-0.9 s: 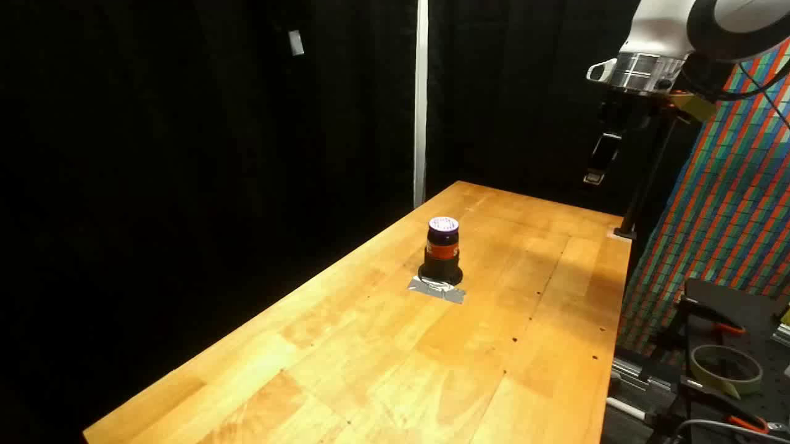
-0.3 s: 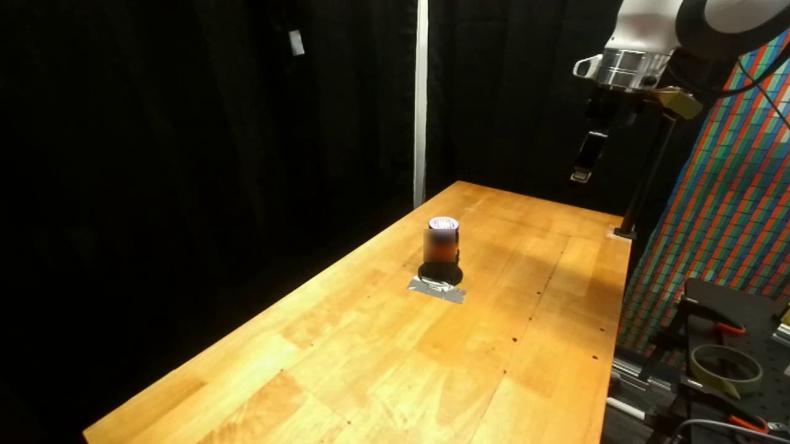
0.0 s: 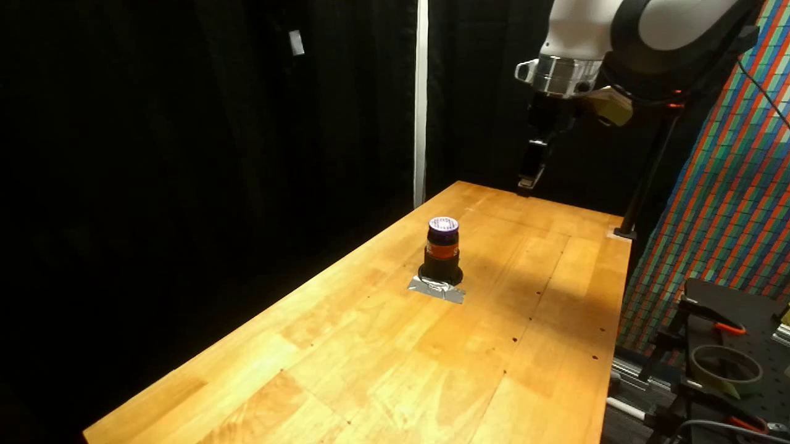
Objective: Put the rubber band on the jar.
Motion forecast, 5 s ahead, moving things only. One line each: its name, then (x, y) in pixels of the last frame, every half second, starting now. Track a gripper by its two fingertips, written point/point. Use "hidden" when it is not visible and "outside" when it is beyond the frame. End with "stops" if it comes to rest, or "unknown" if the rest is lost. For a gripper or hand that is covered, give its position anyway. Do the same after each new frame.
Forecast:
thin rubber band: (527, 185) (463, 204) (434, 213) (428, 221) (432, 225) (441, 227) (447, 228) (451, 227) (456, 226) stops
gripper: (535, 176)/(526, 194) (469, 197)/(455, 217) (442, 204)/(426, 224) (435, 213)/(419, 232) (441, 221)/(424, 239) (452, 225)/(434, 242) (459, 225)/(441, 241) (464, 227)/(447, 241) (469, 228)/(455, 240) (475, 225)/(462, 237) (471, 223)/(457, 232)

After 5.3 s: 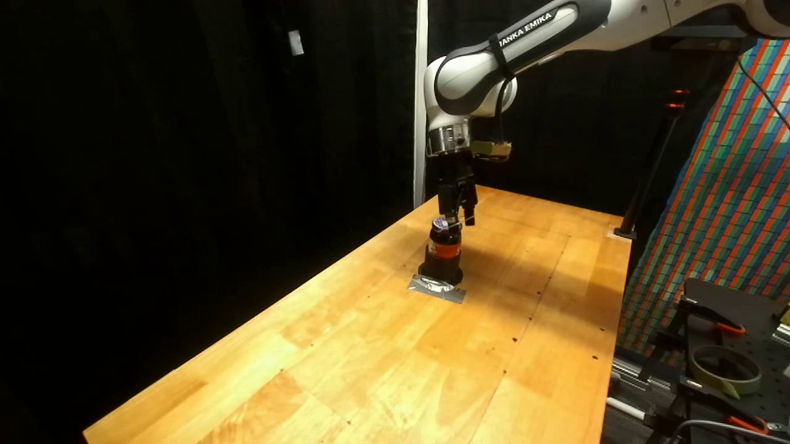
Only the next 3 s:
gripper: (471, 225)/(457, 234) (478, 243)/(468, 255) (480, 249)/(476, 256) (473, 248)/(471, 250) (474, 241)/(471, 243) (469, 230)/(466, 232) (474, 213)/(471, 214)

